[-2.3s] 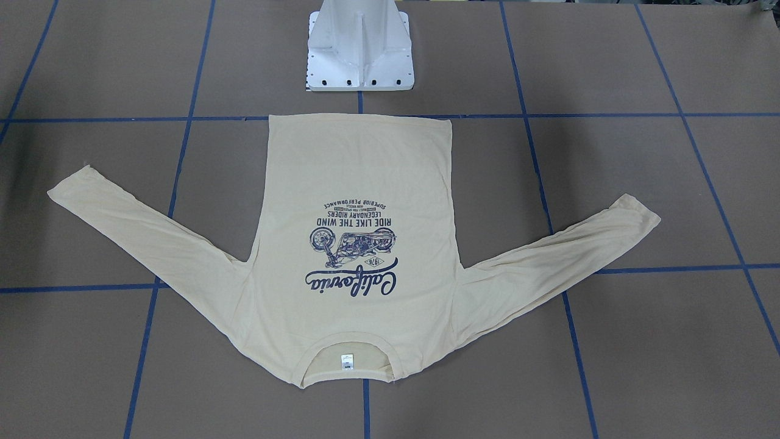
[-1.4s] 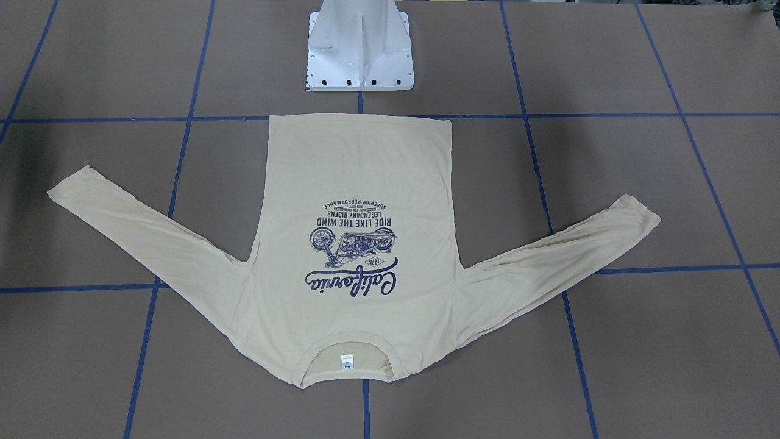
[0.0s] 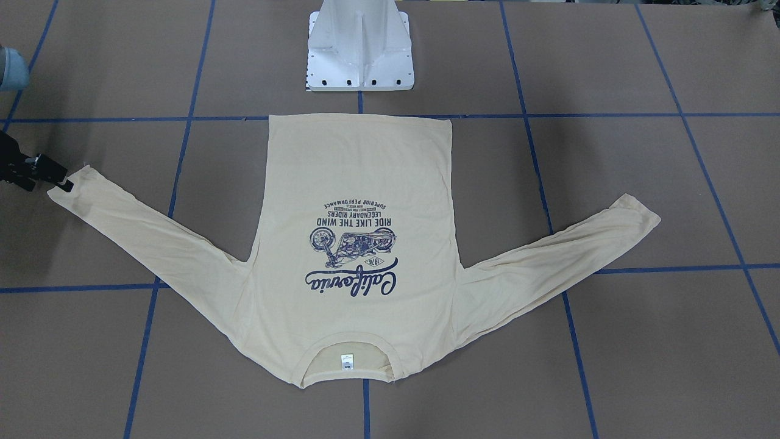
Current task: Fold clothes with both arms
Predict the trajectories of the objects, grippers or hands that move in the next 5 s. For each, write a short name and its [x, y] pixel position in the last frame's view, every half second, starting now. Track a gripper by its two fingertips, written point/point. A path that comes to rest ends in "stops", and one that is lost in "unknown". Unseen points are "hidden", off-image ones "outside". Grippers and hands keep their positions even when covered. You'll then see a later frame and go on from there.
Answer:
cream long-sleeve printed shirt: [353, 252] [353, 252] [353, 252] [353, 252] [355, 252] [359, 253] [365, 254] [372, 254] [378, 254] [385, 254] [385, 254]
robot's left gripper: outside outside outside outside outside outside outside outside outside outside outside/[737, 165]
robot's right gripper: [71, 189]/[35, 188] [69, 191]/[40, 190] [66, 192]/[45, 191] [58, 192]/[58, 192] [69, 187]/[68, 187] [117, 207]/[117, 207] [207, 232]/[206, 232] [341, 240]/[341, 240] [438, 249]/[437, 249] [468, 270]/[467, 270] [515, 269]/[477, 269]

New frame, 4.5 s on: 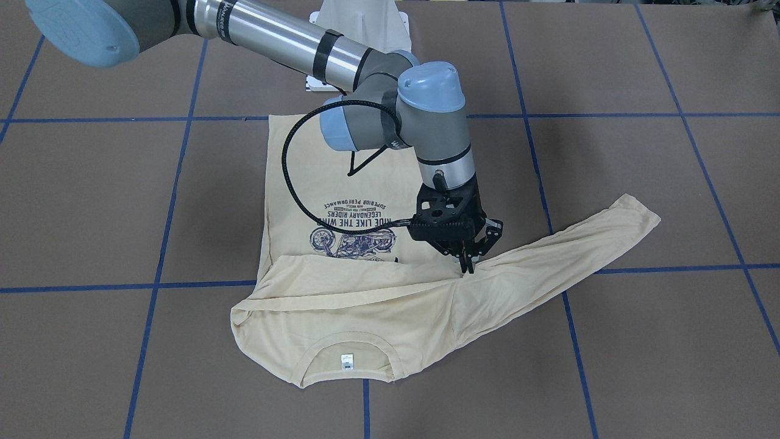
robot's left gripper: outside [779, 185]/[733, 165] [723, 191]/[683, 173] [672, 217]/[632, 204] [687, 218]/[648, 206] [685, 219]/[652, 209] [681, 220]/[651, 211] [672, 220]/[644, 211] [665, 220]/[639, 212] [660, 221]/[639, 214] [634, 210]/[634, 210]
robot's right gripper: [469, 270]/[468, 270] [517, 268]/[478, 268] [466, 256]/[417, 253] [339, 238]/[296, 238] [277, 224]/[235, 225] [266, 222]/[224, 222] [256, 217]/[214, 217] stops

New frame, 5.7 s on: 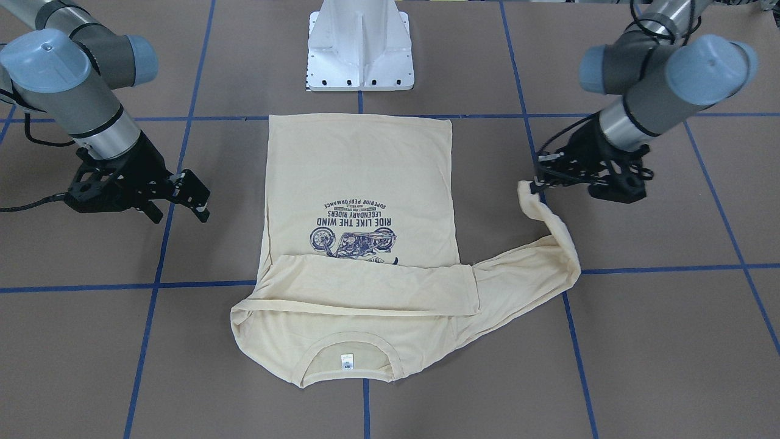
cream long-sleeve printed shirt: [378, 254] [370, 252] [363, 251] stops
robot's left gripper: [540, 192]/[540, 192] [429, 195]/[428, 195] [358, 225]/[357, 226] [299, 269]/[298, 269] [270, 288]/[269, 289] [260, 283]/[236, 288] [299, 238]/[256, 238] [392, 208]/[356, 194] [474, 203]/[438, 185] [489, 199]/[455, 183] [490, 200]/[455, 186]
robot's right gripper: [208, 220]/[165, 221] [134, 222]/[87, 225] [107, 222]/[59, 226] [104, 223]/[57, 226] [103, 223]/[55, 226] [103, 223]/[56, 226] [172, 213]/[132, 212] [266, 170]/[234, 164] [291, 129]/[264, 121] [287, 126]/[264, 118] [284, 124]/[269, 120]

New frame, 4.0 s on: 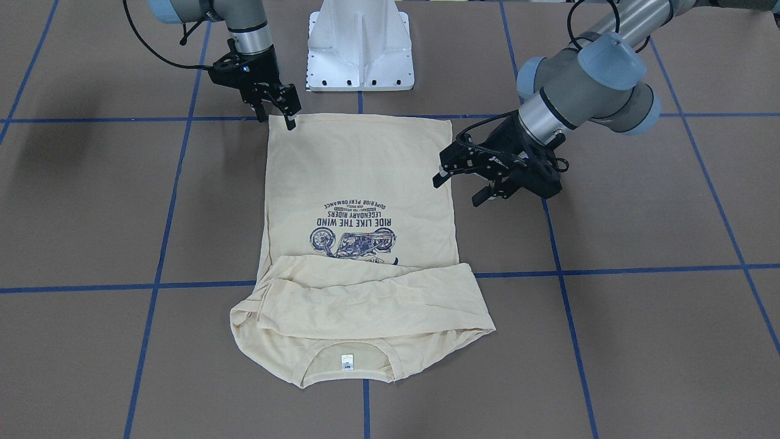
robot's left gripper: [470, 203]/[434, 185] [489, 199]/[454, 183] [490, 200]/[455, 185] [489, 201]/[454, 186] [474, 196]/[444, 192] [454, 154]/[421, 155] [461, 121]/[430, 124] [460, 122]/[434, 126] [458, 125]/[437, 128] [455, 128]/[440, 131] [451, 128]/[442, 129]
robot's right gripper: [291, 130]/[264, 123] [287, 126]/[263, 118] [285, 124]/[269, 119] [278, 123]/[273, 122] [274, 114]/[273, 114] stops

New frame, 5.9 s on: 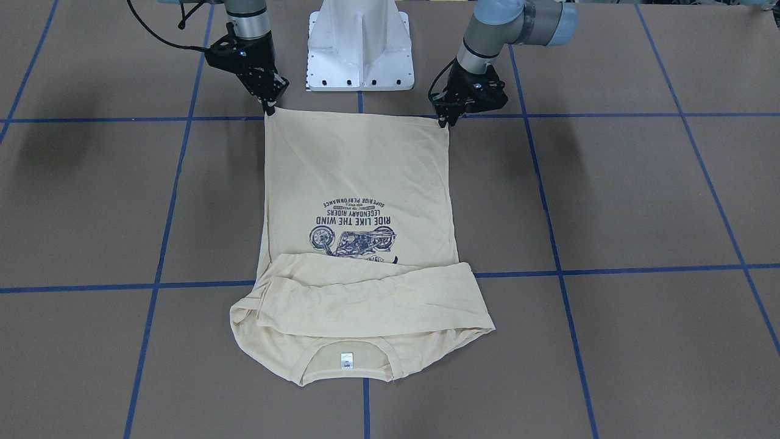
cream long-sleeve printed shirt: [360, 250] [359, 248] [358, 246] [358, 230] [359, 215] [359, 212] [361, 223] [363, 243] [364, 255] stops
robot's left gripper: [450, 125]/[440, 126] [445, 123]/[441, 123] [440, 113]/[439, 113] [428, 79]/[427, 79] [424, 51]/[424, 51] [418, 58]/[418, 58] [438, 110]/[438, 110] [472, 167]/[471, 167] [483, 204]/[482, 204] [485, 239]/[484, 239] [493, 264]/[492, 264]
robot's right gripper: [270, 115]/[270, 115] [270, 116]/[269, 115] [270, 116]/[269, 116] [268, 107]/[267, 106] [263, 77]/[263, 77] [262, 84]/[261, 84] [266, 140]/[265, 139] [230, 197]/[229, 197] [238, 272]/[237, 271] [251, 323]/[250, 323] [266, 330]/[265, 329]

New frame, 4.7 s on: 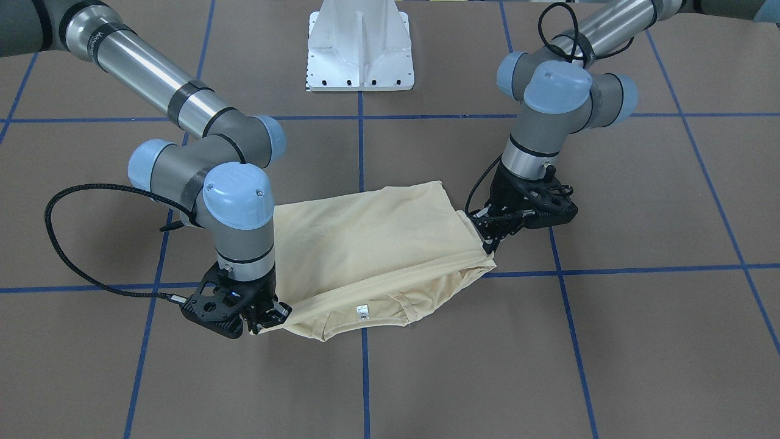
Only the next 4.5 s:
robot's left gripper: [488, 250]/[487, 250] [493, 268]/[492, 268] [491, 274]/[489, 274] [501, 272]/[480, 276] [508, 262]/[469, 267] [508, 259]/[468, 263] [507, 258]/[467, 262] [509, 259]/[469, 264] stops
robot's right gripper: [257, 328]/[255, 328] [268, 329]/[267, 329] [274, 329]/[268, 326] [294, 316]/[254, 302] [280, 255]/[239, 241] [287, 204]/[252, 192] [280, 203]/[247, 191] [277, 209]/[248, 194] [273, 209]/[255, 199] [265, 208]/[261, 206]

